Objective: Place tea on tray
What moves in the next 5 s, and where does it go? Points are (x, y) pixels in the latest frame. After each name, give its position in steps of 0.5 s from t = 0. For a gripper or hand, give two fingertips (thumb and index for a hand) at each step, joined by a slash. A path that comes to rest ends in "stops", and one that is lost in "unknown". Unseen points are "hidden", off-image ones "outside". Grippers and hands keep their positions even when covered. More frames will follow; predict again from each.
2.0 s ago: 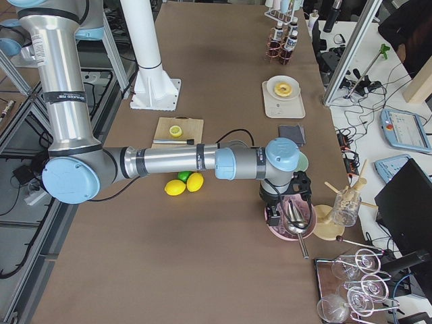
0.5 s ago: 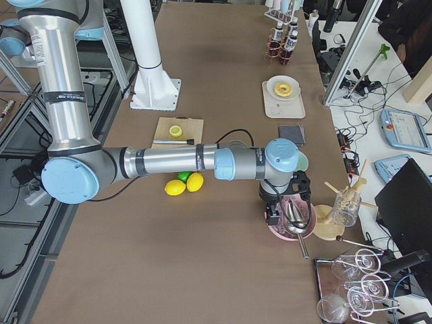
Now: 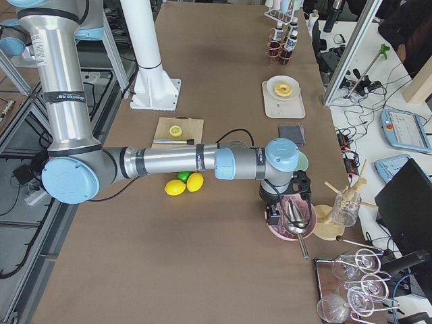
hand of the image (seated person) on the right: (400, 53)/(402, 61) (400, 53)/(402, 61) (400, 53)/(402, 61) (400, 53)/(403, 61) (401, 53)/(403, 61) (402, 54)/(404, 62) (404, 54)/(404, 62) (405, 54)/(405, 63) (409, 54)/(407, 61) stops
robot's left gripper: outside outside outside outside outside outside/(255, 0) outside/(258, 4) (263, 6)/(260, 11) (266, 9)/(263, 14) (268, 19)/(264, 26) (275, 20)/(271, 28)
robot's right gripper: (265, 197)/(269, 221) (265, 197)/(269, 221) (265, 197)/(269, 221) (264, 198)/(268, 222) (264, 198)/(268, 222) (263, 200)/(267, 224) (262, 200)/(266, 224) (261, 202)/(264, 226) (258, 206)/(260, 230) stops

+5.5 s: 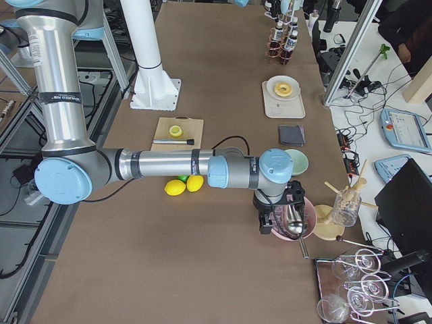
tea bottle with white cap: (275, 41) (275, 41) (275, 41) (275, 41) (275, 41) (275, 41) (277, 38) (279, 29) (277, 20) (274, 11) (266, 22)
hand of the image (seated person) on the right: (409, 54)/(408, 61) (412, 53)/(415, 58) (412, 52)/(416, 58) (413, 50)/(416, 57) (414, 48)/(417, 55) (415, 46)/(418, 54) (416, 46)/(416, 53) (415, 46)/(415, 53) (413, 47)/(413, 55) stops
robot's left gripper: (279, 18)/(276, 25) (280, 18)/(278, 24) (281, 21)/(279, 27) (281, 23)/(279, 29) (280, 24)/(279, 29) (280, 25)/(279, 29) (281, 24)/(281, 26) (286, 14)/(286, 16) (286, 2)/(286, 4) outside outside

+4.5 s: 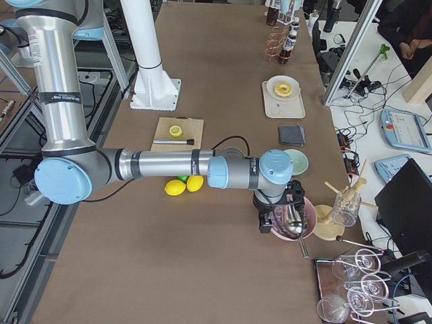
tea bottle with white cap: (273, 10) (265, 23) (256, 36) (247, 50) (236, 67) (234, 75) (234, 79) (234, 83) stops
hand of the image (seated person) on the right: (411, 49)/(411, 57) (412, 48)/(413, 56) (413, 47)/(414, 55) (414, 46)/(416, 54) (416, 46)/(419, 52) stops
robot's left gripper: outside outside/(270, 1) (259, 20)/(258, 22) (248, 38)/(248, 41) (239, 50)/(239, 53) (236, 57)/(235, 60) (236, 60)/(235, 63) (237, 67)/(237, 70) (238, 68)/(237, 71) (239, 64)/(237, 72) (244, 53)/(242, 62)

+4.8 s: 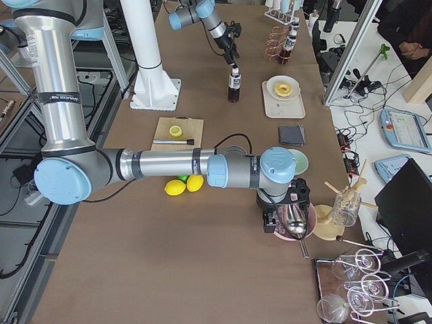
robot's left gripper: (239, 58)/(237, 67) (254, 42)/(253, 50) (258, 27)/(257, 36) (259, 13)/(261, 22) outside/(260, 1) outside stops
robot's right gripper: (264, 201)/(267, 226) (267, 191)/(270, 215) (277, 167)/(280, 189) (274, 135)/(276, 153) (264, 107)/(265, 123) (245, 90)/(246, 103) (241, 68)/(242, 81) (238, 61)/(240, 72) (237, 61)/(239, 71) (238, 65)/(239, 74) (238, 69)/(239, 74)

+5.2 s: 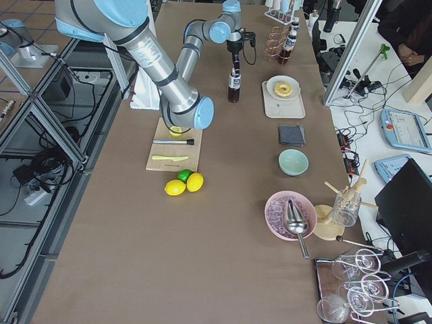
tea bottle with white cap: (234, 86) (235, 84) (235, 82) (249, 83) (266, 84) (275, 90) (284, 95) (290, 98) stops
robot's right gripper: (237, 68)/(237, 74) (236, 68)/(236, 74) (236, 69)/(236, 73) (247, 62)/(247, 66) (269, 67)/(270, 70) (286, 75)/(287, 79) (292, 80)/(293, 84) (294, 81)/(295, 85) (294, 79)/(295, 86) (295, 71)/(298, 82) (292, 70)/(294, 81)

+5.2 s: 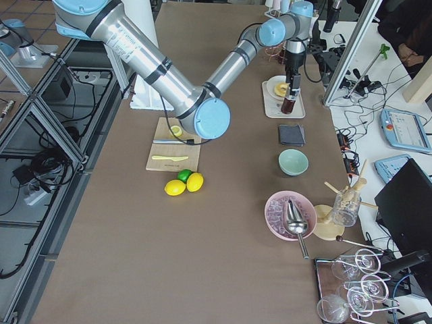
robot's right gripper: (287, 85)/(292, 96) (271, 144)/(279, 158) (250, 186)/(258, 207) (236, 210)/(240, 236) (232, 225)/(234, 252) (235, 224)/(236, 252) (244, 221)/(244, 247) (246, 217)/(247, 242) stops

